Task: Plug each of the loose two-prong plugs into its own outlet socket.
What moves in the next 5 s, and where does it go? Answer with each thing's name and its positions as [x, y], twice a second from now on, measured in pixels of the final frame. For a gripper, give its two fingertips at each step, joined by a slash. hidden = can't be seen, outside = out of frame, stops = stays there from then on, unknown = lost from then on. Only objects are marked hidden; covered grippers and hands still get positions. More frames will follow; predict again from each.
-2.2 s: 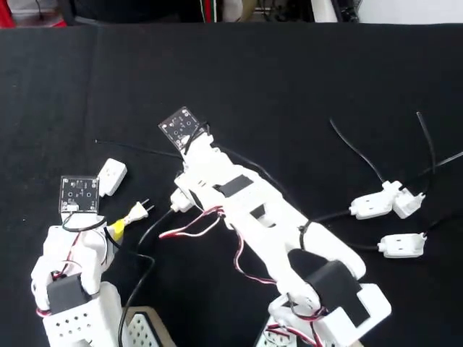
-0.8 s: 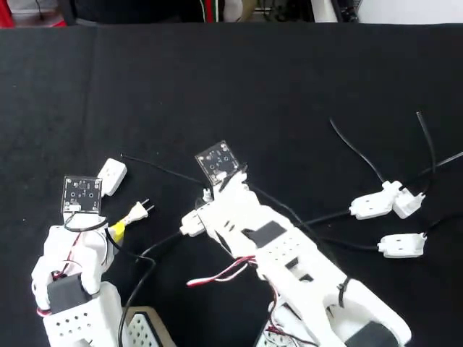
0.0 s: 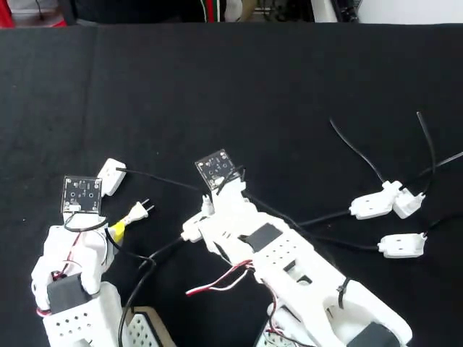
white two-prong plug with black cord: [208, 208] [207, 204] [182, 200] [176, 187] [176, 187] hidden hidden hidden hidden hidden hidden
white outlet socket with black cord: [199, 226] [199, 225] [194, 220] [184, 206] [184, 206] [187, 213] [190, 221] [192, 228] stops
left gripper: [122, 223]/[89, 224] [122, 223]/[89, 224] [123, 224]/[90, 224] [123, 224]/[90, 224] [106, 232]/[74, 230] stops
right gripper: [204, 215]/[216, 207] [203, 212]/[215, 205] [190, 226]/[205, 204] [188, 216]/[212, 199] [172, 200]/[182, 179] [173, 201]/[183, 182] [174, 205]/[184, 187] [176, 210]/[185, 193] [179, 213]/[188, 198] [182, 212]/[191, 200] [194, 205]/[202, 196]

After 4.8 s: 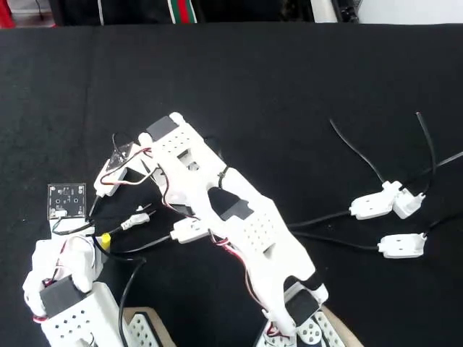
white two-prong plug with black cord: hidden hidden [231, 173] [263, 190] [279, 192] [281, 189] [282, 195] [284, 200] [283, 200] [281, 203] [281, 204]
left gripper: [108, 234]/[76, 231] [111, 234]/[79, 230] [114, 233]/[81, 230] [152, 235]/[121, 222] [178, 251]/[157, 224] [183, 262]/[172, 227] [188, 262]/[179, 224] [196, 265]/[188, 225] [197, 265]/[188, 224] [199, 265]/[189, 225] [198, 254]/[186, 219]
right gripper: [184, 211]/[192, 201] [208, 197]/[218, 188] [233, 183]/[244, 176] [261, 199]/[273, 196] [275, 201]/[286, 200] [276, 197]/[288, 197] [278, 202]/[289, 201] [279, 206]/[290, 205] [278, 206]/[290, 206] [276, 209]/[288, 208] [276, 210]/[287, 209]

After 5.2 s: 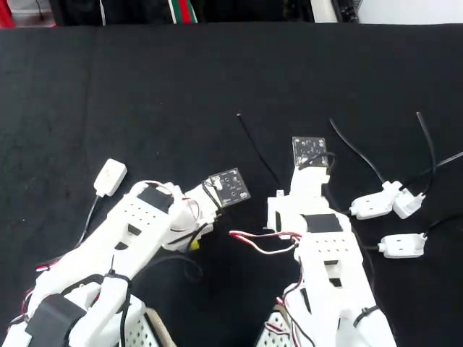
white outlet socket with black cord: [193, 229] [192, 223] [192, 209] [192, 195] [189, 190] [184, 190] [184, 194] hidden hidden [180, 179] hidden
left gripper: [197, 247]/[184, 215] [185, 237]/[174, 216] [184, 222]/[175, 201] [183, 207]/[176, 186] [184, 200]/[173, 180] [184, 197]/[169, 181] [192, 210]/[163, 191] [193, 235]/[175, 199] [190, 231]/[178, 190] [188, 201]/[172, 172] [189, 187]/[170, 164]

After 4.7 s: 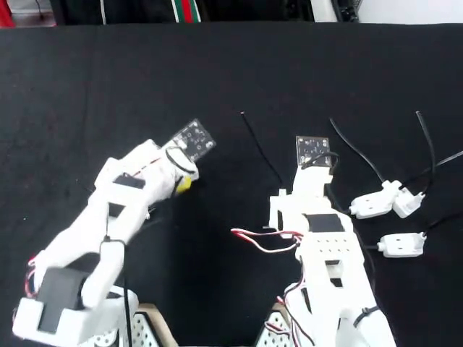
left gripper: [188, 186]/[170, 165] [189, 187]/[171, 164] [193, 192]/[174, 165] [194, 193]/[176, 166] [192, 187]/[175, 166] [188, 191]/[175, 171] [189, 231]/[178, 208] [197, 238]/[179, 203] [205, 247]/[185, 210] [200, 224]/[184, 194] [194, 222]/[182, 197]

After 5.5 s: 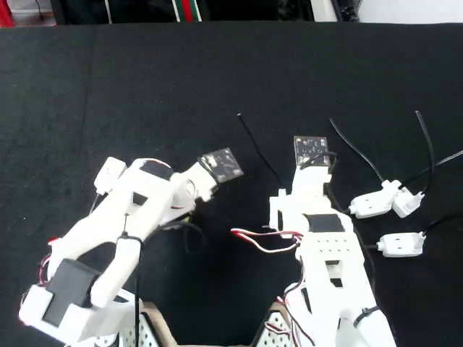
white outlet socket with black cord: hidden hidden hidden [163, 173] hidden [198, 219] [184, 200] [177, 195] [171, 191] [174, 192] hidden
left gripper: [187, 220]/[179, 200] [189, 211]/[179, 193] [183, 194]/[169, 179] [180, 184]/[164, 170] [200, 212]/[185, 194] [209, 228]/[190, 208] [189, 207]/[173, 191] [176, 192]/[159, 179] [163, 177]/[145, 167] [160, 177]/[138, 167] [186, 204]/[162, 188]

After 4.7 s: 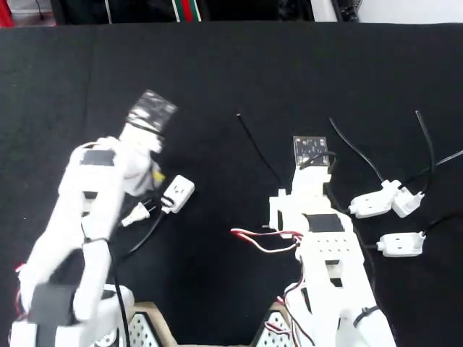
white outlet socket with black cord: [177, 194] hidden [189, 202] [182, 199] hidden [172, 196] [164, 194] hidden hidden [195, 220] [189, 210]
left gripper: [162, 180]/[137, 169] [202, 220]/[178, 200] [205, 211]/[182, 190] [196, 206]/[175, 187] [189, 205]/[167, 188] [187, 198]/[165, 182] [177, 196]/[157, 182] [172, 199]/[157, 184] [186, 212]/[170, 195] [199, 225]/[182, 205] [198, 216]/[181, 198]

